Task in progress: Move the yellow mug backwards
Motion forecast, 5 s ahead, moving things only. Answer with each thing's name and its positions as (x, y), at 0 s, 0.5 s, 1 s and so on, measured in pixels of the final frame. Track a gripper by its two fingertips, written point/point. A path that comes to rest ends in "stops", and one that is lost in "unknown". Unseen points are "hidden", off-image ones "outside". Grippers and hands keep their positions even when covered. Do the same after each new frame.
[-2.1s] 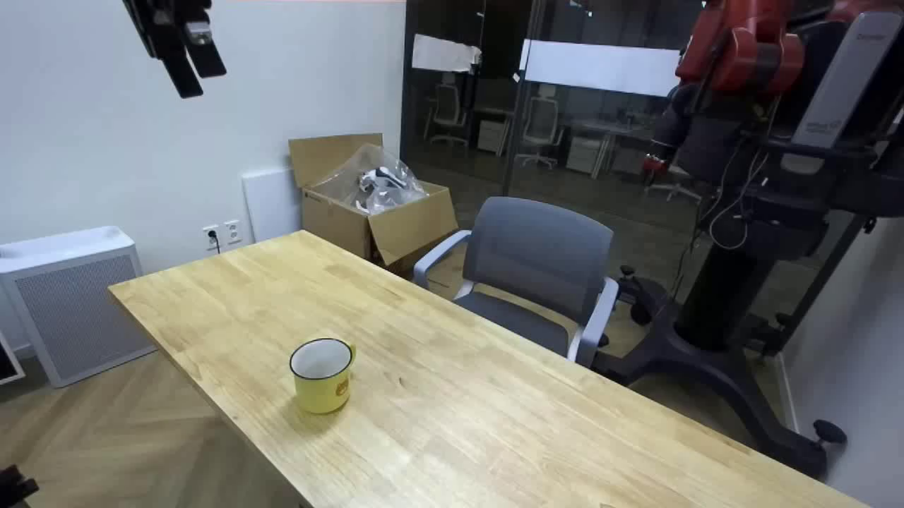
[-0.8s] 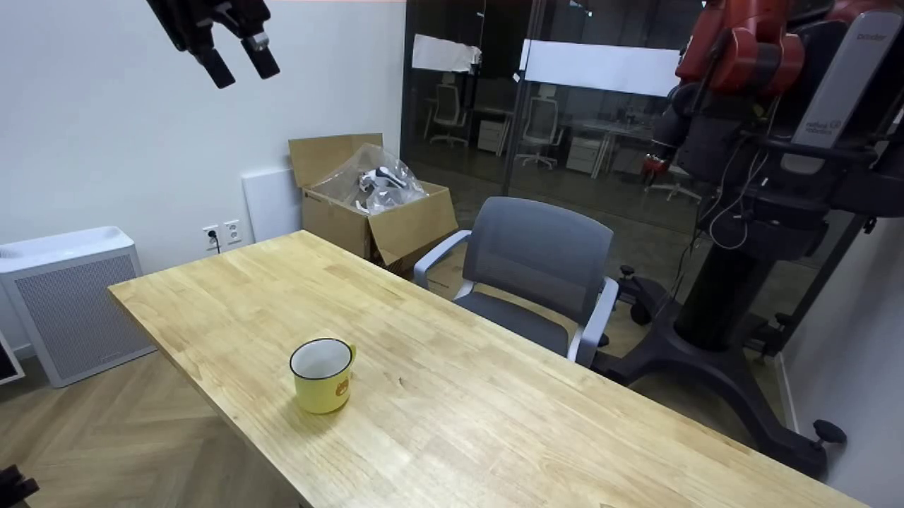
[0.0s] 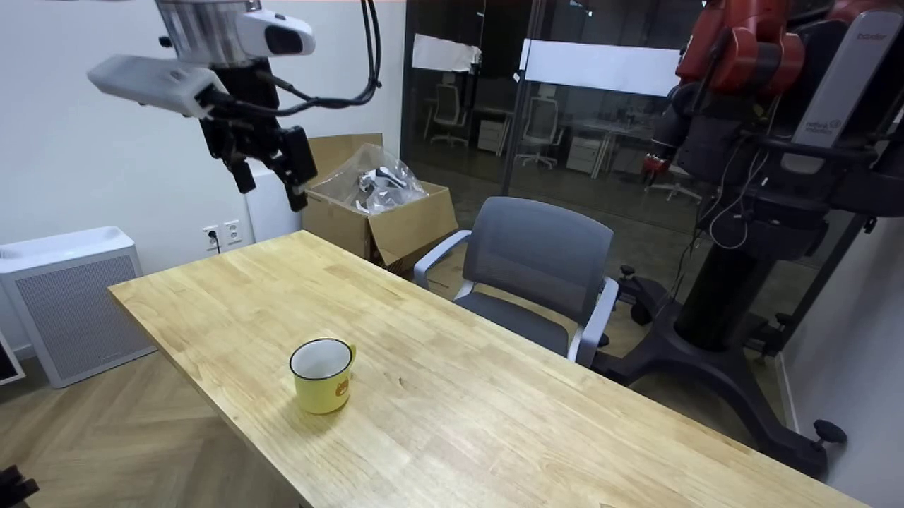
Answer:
gripper: (299, 204)/(250, 188) (298, 205)/(249, 189) (329, 281)/(289, 261) (352, 326)/(314, 305) (347, 334)/(307, 313) (338, 387)/(297, 362) (359, 396)/(320, 372) (368, 389)/(332, 368) (358, 384)/(342, 376) (346, 377)/(341, 375) (342, 375)/(338, 372)

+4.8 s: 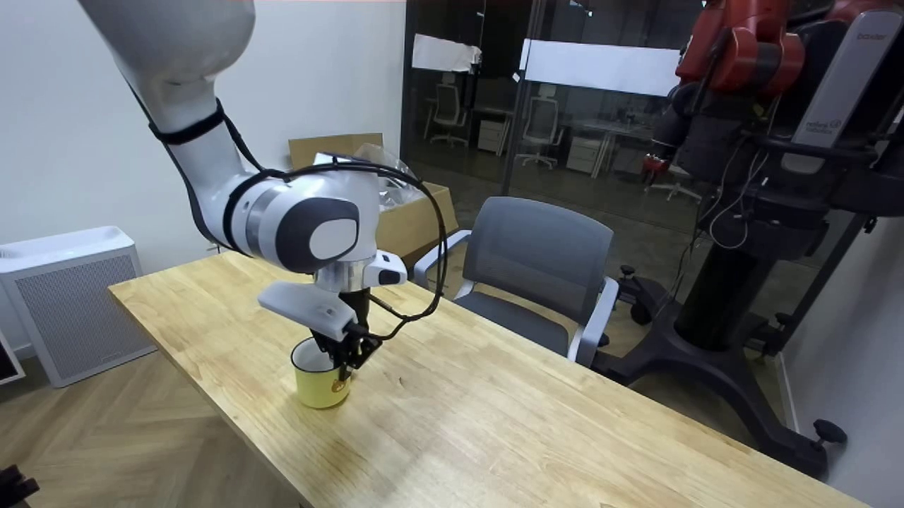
yellow mug: (323, 371) (334, 363) (378, 364) (413, 355) (436, 341) (448, 338) (444, 338) (433, 340) (428, 343) stops
gripper: (346, 377)/(341, 375) (348, 368)/(345, 364) (396, 363)/(394, 359) (428, 371)/(428, 365) (448, 350)/(449, 345) (458, 348)/(459, 343) (446, 348)/(447, 344) (442, 355)/(445, 339) (442, 355)/(445, 339) (436, 356)/(441, 328) (418, 340)/(419, 302)

